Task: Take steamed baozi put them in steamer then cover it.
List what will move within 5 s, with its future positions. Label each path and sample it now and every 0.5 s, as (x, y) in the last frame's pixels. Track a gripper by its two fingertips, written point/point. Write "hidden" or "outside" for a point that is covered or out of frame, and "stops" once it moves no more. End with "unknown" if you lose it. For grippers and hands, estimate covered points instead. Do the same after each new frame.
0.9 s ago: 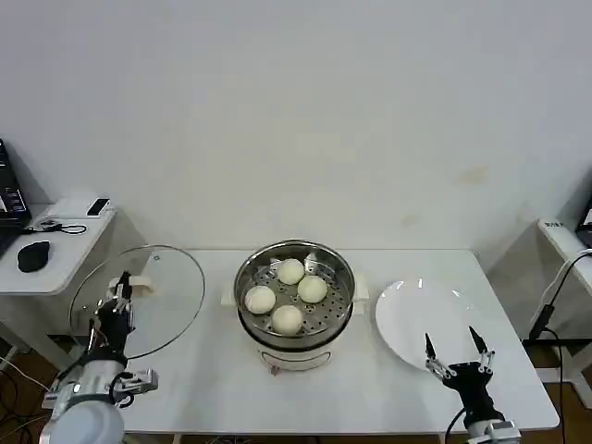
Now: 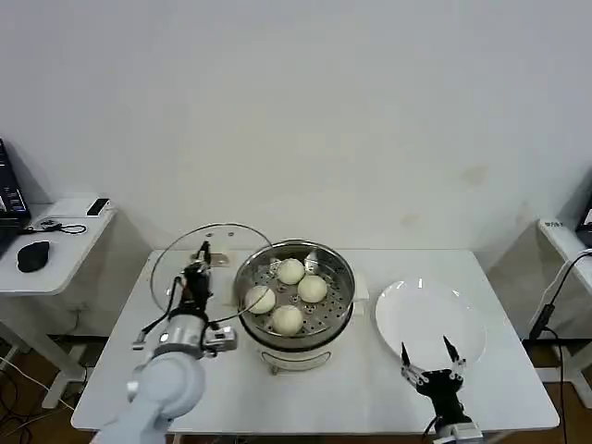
glass lid with white handle: (213, 273) (256, 277) (284, 282) (292, 286) stops
robot's left gripper: (211, 247)/(211, 247) (257, 251)/(257, 251) (287, 255)/(287, 255) (295, 259)/(295, 259) (300, 261)/(300, 261) (301, 249)/(302, 273) (297, 252)/(300, 275) (275, 252)/(284, 275) (189, 277)/(226, 291) (134, 336)/(177, 334) (127, 355)/(169, 350)
robot's right gripper: (407, 339)/(442, 334) (396, 339)/(430, 333) (389, 343)/(423, 336) (387, 344)/(420, 338) (382, 346)/(415, 339) (380, 346)/(413, 339) (379, 347)/(412, 339) (383, 352)/(416, 344) (393, 354)/(427, 345) (394, 361)/(428, 351) (393, 365)/(426, 356)

